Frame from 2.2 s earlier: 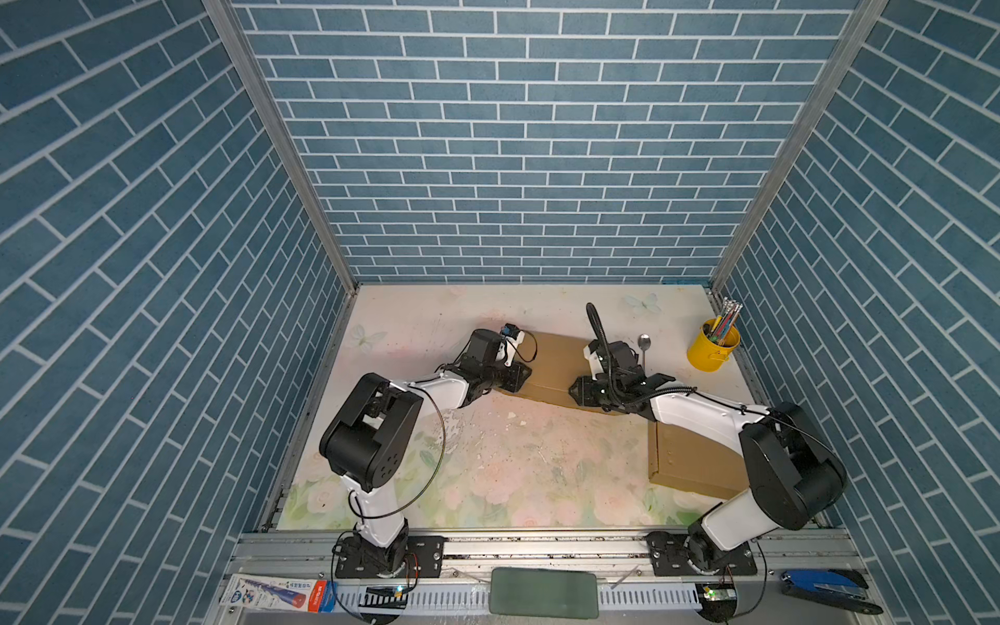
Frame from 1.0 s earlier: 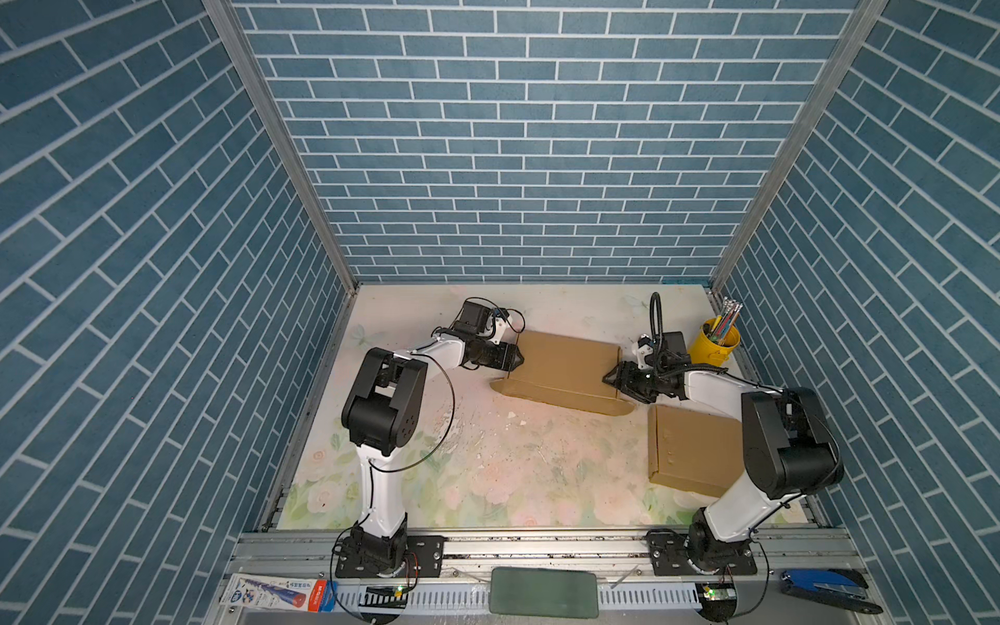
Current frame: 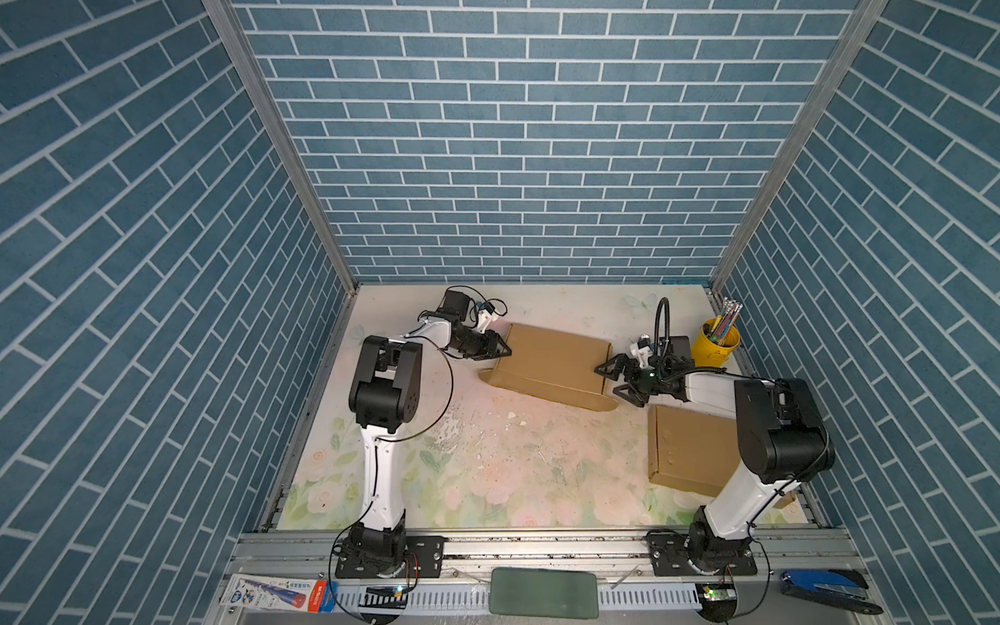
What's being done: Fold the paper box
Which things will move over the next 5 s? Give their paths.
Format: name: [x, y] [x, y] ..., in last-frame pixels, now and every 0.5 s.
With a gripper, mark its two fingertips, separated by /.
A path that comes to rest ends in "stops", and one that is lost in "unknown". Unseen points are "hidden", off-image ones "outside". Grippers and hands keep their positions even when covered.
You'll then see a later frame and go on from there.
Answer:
brown cardboard box: [552, 367] [550, 362] [549, 361] [544, 357] [544, 366] [544, 375] [543, 384] [539, 387] stops
robot's left gripper: [500, 355]/[509, 353] [498, 355]/[504, 353] [493, 357]/[504, 352] [474, 346]/[490, 340] [521, 353]/[533, 383] [538, 374]/[536, 405] [537, 377]/[534, 398] [532, 375]/[531, 394] [514, 377]/[517, 397] [525, 384]/[528, 400] [530, 379]/[532, 395]
robot's right gripper: [596, 370]/[613, 390] [587, 365]/[601, 386] [580, 363]/[587, 380] [582, 358]/[585, 371] [586, 353]/[587, 369] [585, 370]/[586, 388] [584, 379]/[586, 398] [597, 367]/[596, 395] [634, 355]/[639, 373] [604, 385]/[619, 394] [589, 365]/[601, 370]

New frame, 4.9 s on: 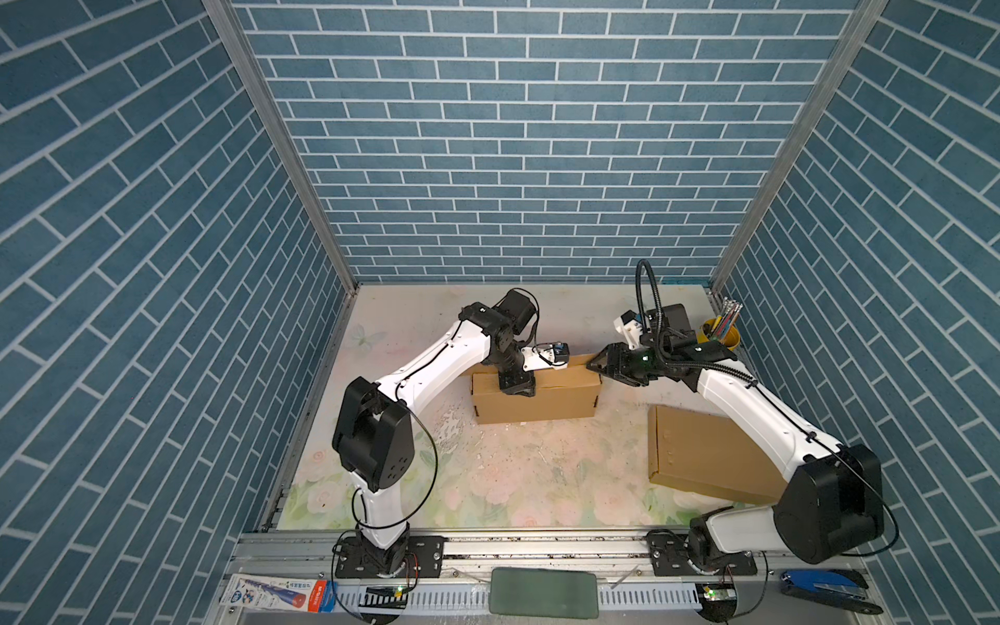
robot's right gripper: [589, 365]/[602, 371] [595, 366]/[600, 367] [589, 369]/[598, 371] [612, 354]/[631, 349] [604, 357]/[616, 350] [603, 357]/[604, 357] [598, 353]/[599, 353] [599, 354]/[607, 353] [603, 358]/[610, 357] [599, 360]/[600, 360] [598, 361]/[599, 361]

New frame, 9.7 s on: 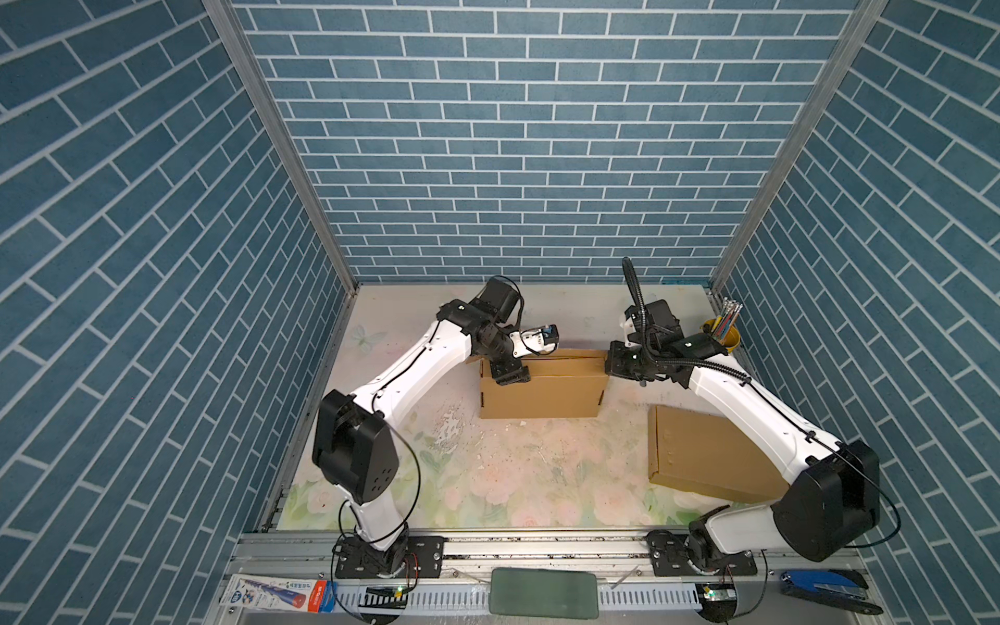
robot's left gripper: [522, 354]/[528, 379] [464, 329]/[480, 341] [466, 343]/[478, 349] [477, 340]/[479, 341] [475, 343]/[480, 346] [480, 344]/[480, 344] [482, 345]/[483, 345] [483, 369]/[483, 369] [486, 355]/[487, 355] [490, 352]/[493, 352] [487, 346]/[494, 346]

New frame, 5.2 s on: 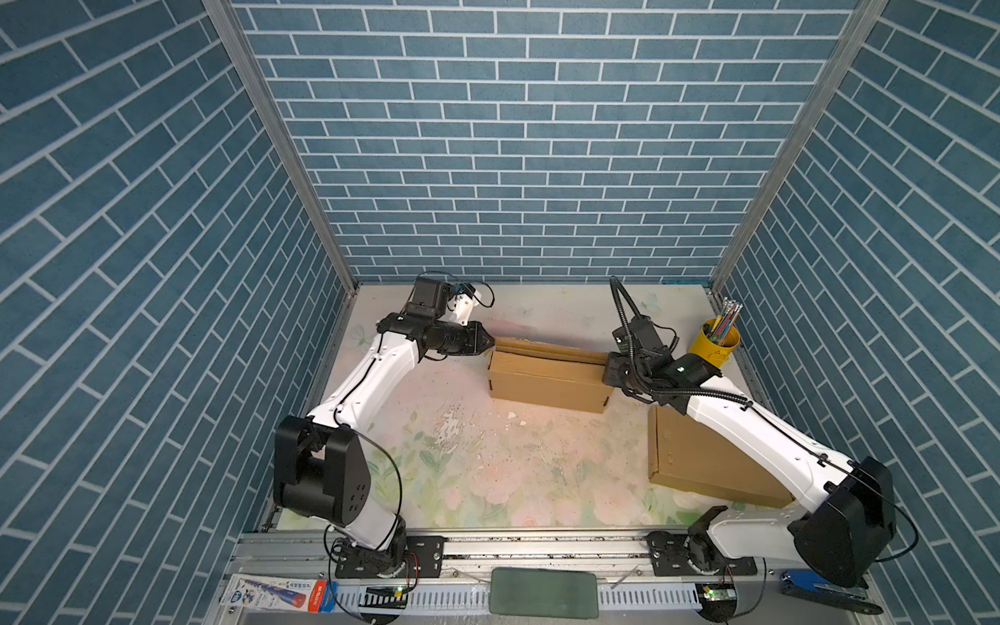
robot's right gripper: [615, 368]/[615, 368] [615, 368]/[616, 368] [615, 368]/[616, 368] [615, 368]/[616, 368] [614, 369]/[614, 369] [597, 369]/[625, 369] [574, 376]/[601, 344] [554, 382]/[566, 343] [552, 384]/[560, 349] [554, 375]/[558, 356] [554, 375]/[558, 358]

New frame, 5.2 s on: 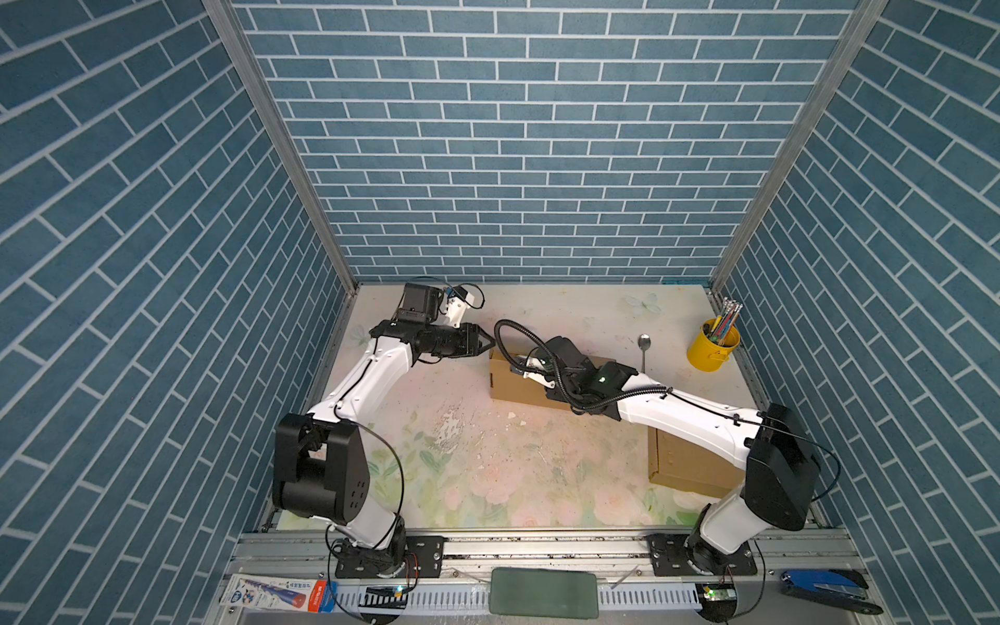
brown cardboard box: [550, 381] [550, 381] [551, 381] [551, 381] [549, 385] [538, 419] [535, 433] [549, 399] [564, 375] stops
robot's left gripper: [482, 344]/[494, 342] [491, 357]/[500, 356] [491, 356]/[500, 355] [492, 356]/[500, 355] [490, 360]/[497, 359] [472, 393]/[488, 391] [469, 409]/[489, 406] [492, 395]/[510, 389] [499, 367]/[520, 361] [411, 351]/[448, 353] [377, 380]/[416, 376]
robot's right gripper: [553, 375]/[558, 359] [553, 380]/[558, 362] [595, 346]/[619, 337] [608, 359]/[623, 364] [608, 377]/[616, 380] [597, 413]/[617, 414] [591, 427]/[615, 438] [584, 385]/[602, 396] [603, 357]/[630, 366] [687, 353]/[722, 361] [687, 370]/[718, 379]

